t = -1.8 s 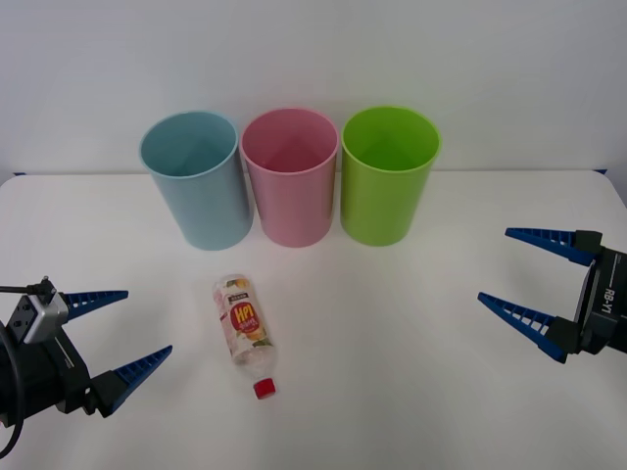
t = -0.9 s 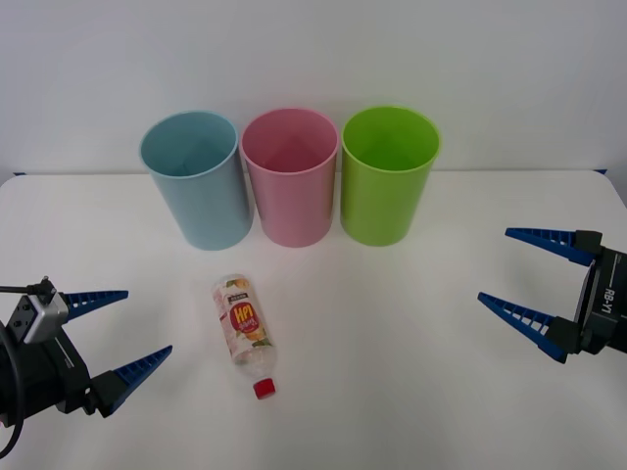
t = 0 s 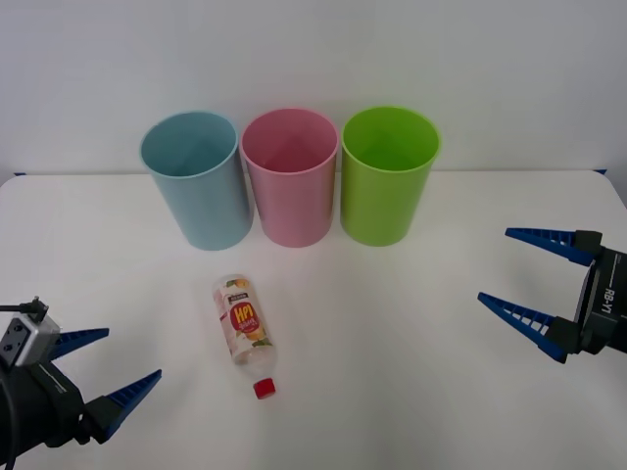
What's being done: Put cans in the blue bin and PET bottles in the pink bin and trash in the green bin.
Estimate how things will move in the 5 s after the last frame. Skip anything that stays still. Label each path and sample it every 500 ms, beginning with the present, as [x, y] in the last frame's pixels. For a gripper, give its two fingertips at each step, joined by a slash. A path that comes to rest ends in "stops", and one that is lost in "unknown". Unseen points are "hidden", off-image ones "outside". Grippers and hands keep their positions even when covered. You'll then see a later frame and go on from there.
robot's left gripper: [157, 374]/[110, 332] [158, 381]/[101, 367] [167, 368]/[107, 376] [187, 348]/[129, 368] [217, 336]/[162, 360] [232, 318]/[181, 346] [266, 312]/[217, 339] [266, 307]/[218, 334] [271, 311]/[223, 336] [272, 311]/[224, 335] [263, 318]/[241, 329]

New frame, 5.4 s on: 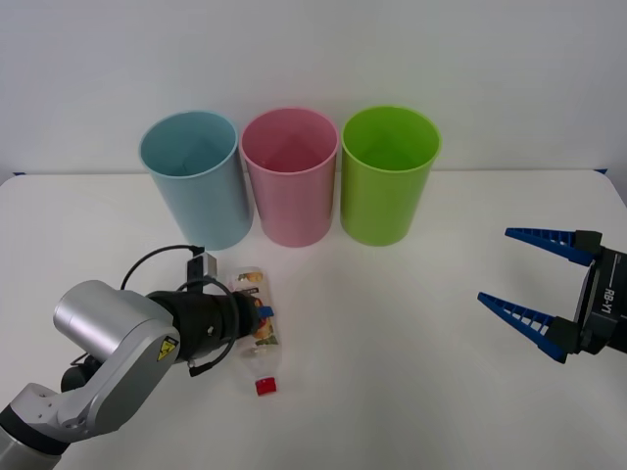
clear PET bottle with red cap: [256, 326] [248, 321] [244, 308] [243, 236] [219, 161] [215, 92] [229, 44] [238, 27] [263, 42] [273, 100] [283, 158]
robot's left gripper: [263, 316]/[253, 320] [267, 303]/[257, 304] [254, 302]/[244, 300] [260, 218]/[250, 216] [235, 160]/[225, 158] [224, 70]/[213, 69] [237, 24]/[225, 22] [249, 16]/[238, 14] [274, 31]/[262, 29] [279, 30]/[257, 27] [296, 32]/[239, 22]

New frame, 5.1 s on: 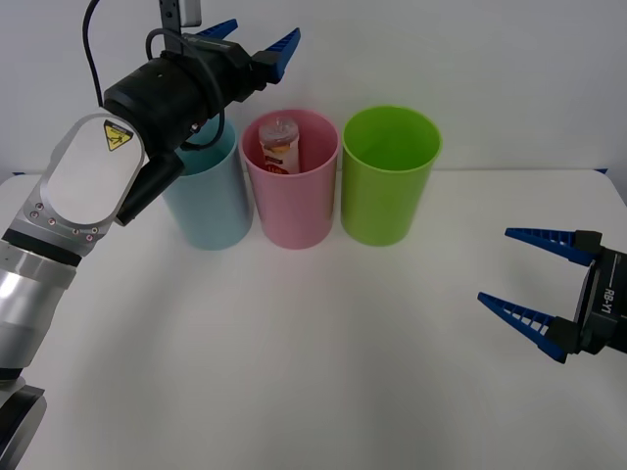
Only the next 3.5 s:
robot's left gripper: [296, 33]/[239, 23] [301, 36]/[245, 26] [272, 66]/[220, 46] [219, 168]/[172, 137] [193, 274]/[149, 241] [180, 330]/[136, 298] [161, 375]/[117, 343] [146, 394]/[100, 363]

